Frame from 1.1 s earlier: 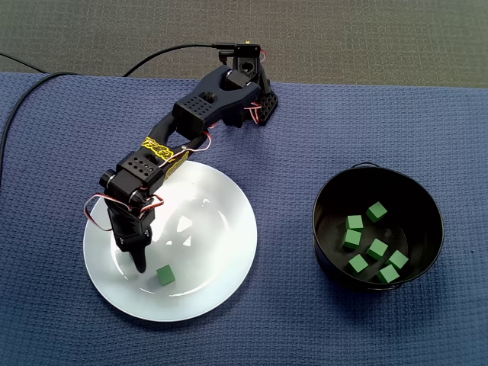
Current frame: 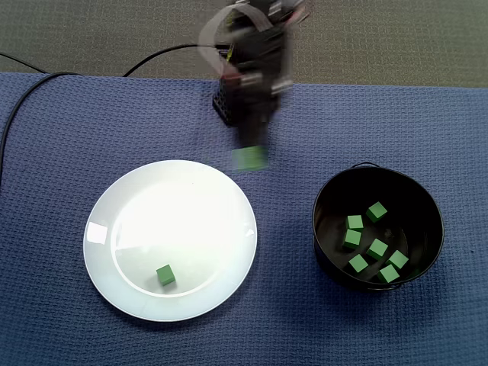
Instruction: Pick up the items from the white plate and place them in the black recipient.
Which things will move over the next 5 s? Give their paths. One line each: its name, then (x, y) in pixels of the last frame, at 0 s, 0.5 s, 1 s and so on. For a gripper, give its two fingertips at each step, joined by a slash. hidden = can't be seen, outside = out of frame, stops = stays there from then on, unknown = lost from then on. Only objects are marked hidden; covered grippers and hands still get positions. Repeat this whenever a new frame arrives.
green cube: (249, 159) (311, 192) (365, 222) (374, 227) stops
green cube: (165, 274) (165, 274) (165, 274) (165, 274) (165, 274) (165, 274) (165, 274) (152, 269) (130, 260) (129, 253) (213, 250)
gripper: (233, 166)/(234, 166) (373, 202)/(376, 203) (351, 212)/(373, 229) (284, 181)/(311, 194) (124, 236)/(127, 268) (136, 254)/(154, 291) (157, 252)/(172, 288) (153, 261)/(167, 291) (151, 265)/(152, 268) (98, 238)/(98, 240) (350, 176)/(352, 176)

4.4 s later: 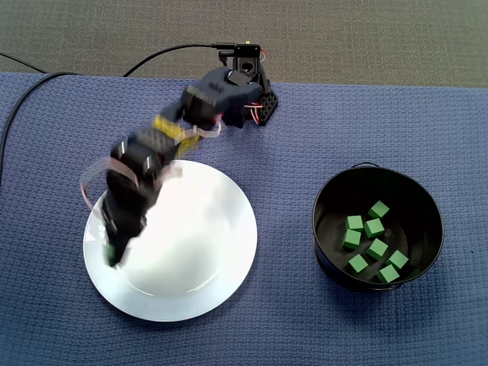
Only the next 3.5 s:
green cube: (112, 253) (196, 251) (280, 248) (364, 246) stops
gripper: (109, 252)/(109, 254) (290, 188)/(292, 188) (380, 214)/(383, 214) (350, 219)/(381, 229) (280, 150)/(282, 150) (244, 167)/(244, 167) (238, 162)/(238, 162) (236, 161)/(236, 161)

